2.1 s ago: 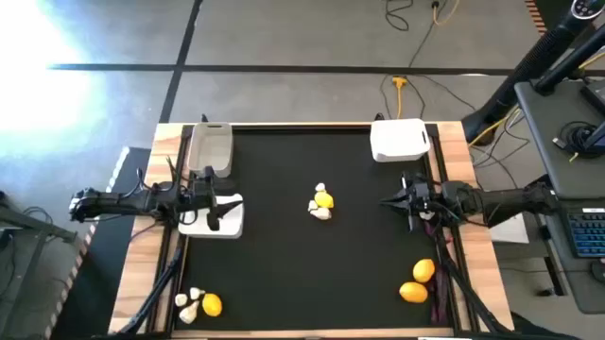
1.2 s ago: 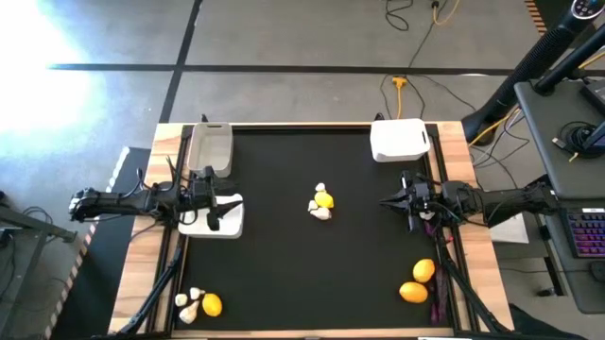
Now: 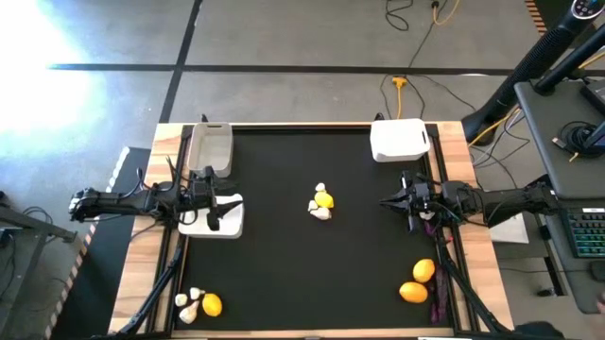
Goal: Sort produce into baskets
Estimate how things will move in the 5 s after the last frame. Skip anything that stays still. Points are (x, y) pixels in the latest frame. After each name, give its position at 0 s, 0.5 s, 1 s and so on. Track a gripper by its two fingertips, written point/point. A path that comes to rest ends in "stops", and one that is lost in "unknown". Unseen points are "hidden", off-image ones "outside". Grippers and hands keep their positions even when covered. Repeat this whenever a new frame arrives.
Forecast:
right gripper: (379, 201)/(379, 203) (379, 201)/(379, 203) (379, 201)/(379, 203) (380, 200)/(380, 202) (382, 198)/(382, 201) (383, 209)/(383, 212) (378, 207)/(379, 210) (377, 197)/(377, 201) (364, 191)/(364, 201) (342, 189)/(341, 206) (325, 188)/(323, 211)

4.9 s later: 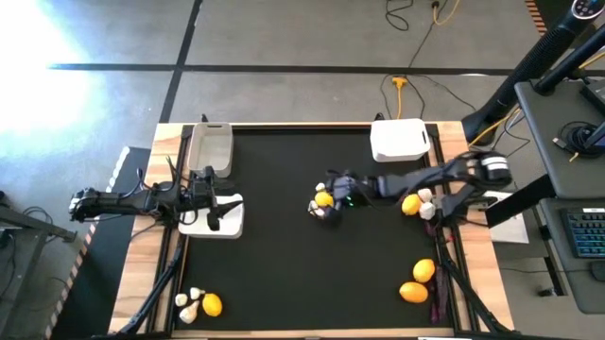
yellow lemon: (324, 200) (325, 199) (333, 195) (351, 179) (388, 142) (394, 136) (390, 135) hidden (390, 137) stops
right gripper: (324, 187)/(323, 211) (328, 190)/(323, 211) (336, 188)/(331, 204) (354, 173)/(349, 188) (391, 135)/(387, 149) (399, 129)/(393, 144) (398, 126)/(389, 144) (396, 141)/(389, 161) (410, 195)/(402, 216) (413, 198)/(405, 216) (408, 179)/(401, 196)

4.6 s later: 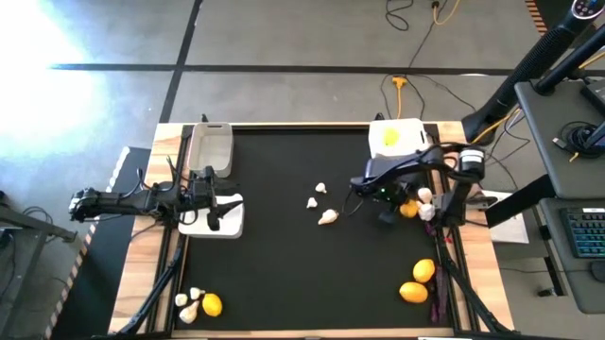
yellow lemon: (409, 208) hidden hidden hidden (403, 140) (409, 145) stops
right gripper: (413, 199)/(406, 216) (407, 174)/(400, 191) (400, 149)/(394, 165) (397, 130)/(391, 145) (404, 130)/(395, 146) (403, 142)/(393, 163) (408, 221)/(401, 242) (420, 252)/(408, 271) (427, 259)/(412, 279) stops

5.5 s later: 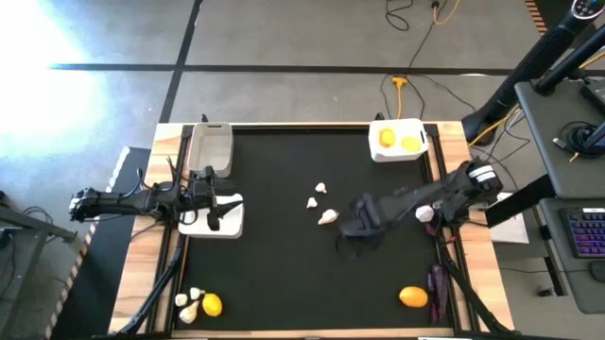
yellow lemon: (413, 297) (413, 297) (413, 297) (413, 297) (413, 297) (413, 297) (414, 297) (411, 294) (395, 276) hidden hidden
right gripper: (378, 225)/(368, 239) (389, 191)/(378, 205) (399, 157)/(389, 171) (403, 138)/(393, 152) (391, 185)/(382, 204) (411, 265)/(399, 285) (417, 285)/(405, 304) (416, 285)/(405, 303) (399, 269)/(390, 285) (385, 171)/(379, 187) (388, 141)/(381, 158)

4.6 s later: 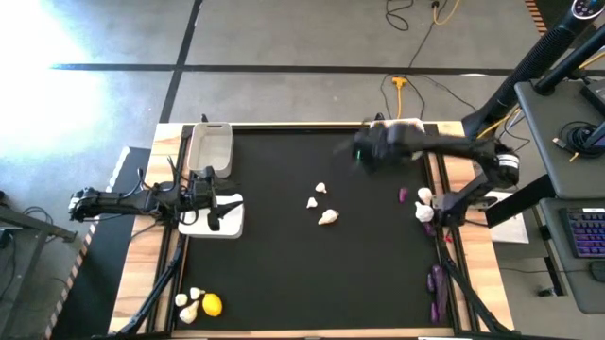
left gripper: (243, 201)/(238, 184) (243, 201)/(238, 184) (243, 201)/(238, 184) (243, 201)/(238, 184) (243, 201)/(238, 184) (238, 196)/(231, 180) (227, 199)/(226, 182) (227, 211)/(235, 191) (237, 223)/(249, 206) (232, 249)/(249, 238) (222, 271)/(242, 267)
right gripper: (383, 147)/(377, 163) (389, 140)/(382, 157) (396, 132)/(387, 150) (366, 153)/(360, 173) (314, 195)/(311, 216) (292, 203)/(292, 223) (289, 206)/(290, 224) (301, 207)/(301, 222) (310, 209)/(308, 220) (318, 214)/(316, 223) (321, 215)/(319, 224)

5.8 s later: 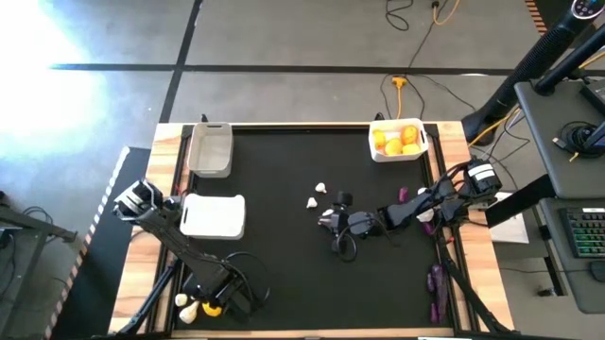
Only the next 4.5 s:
yellow lemon: (212, 304) (208, 306) (207, 307) hidden hidden (227, 291) (264, 269) (312, 243) (329, 245) (315, 238)
left gripper: (202, 302)/(224, 310) (198, 304)/(219, 311) (199, 302)/(219, 309) (203, 296)/(221, 303) (207, 294)/(225, 301) (219, 293)/(235, 294) (259, 275)/(271, 266) (312, 250)/(317, 236) (329, 253)/(332, 238) (317, 246)/(316, 231)
right gripper: (321, 215)/(319, 224) (321, 215)/(319, 224) (321, 215)/(319, 224) (321, 215)/(319, 224) (321, 215)/(319, 224) (321, 215)/(319, 224) (322, 216)/(319, 224) (322, 220)/(320, 229) (321, 226)/(323, 239) (323, 226)/(325, 238)

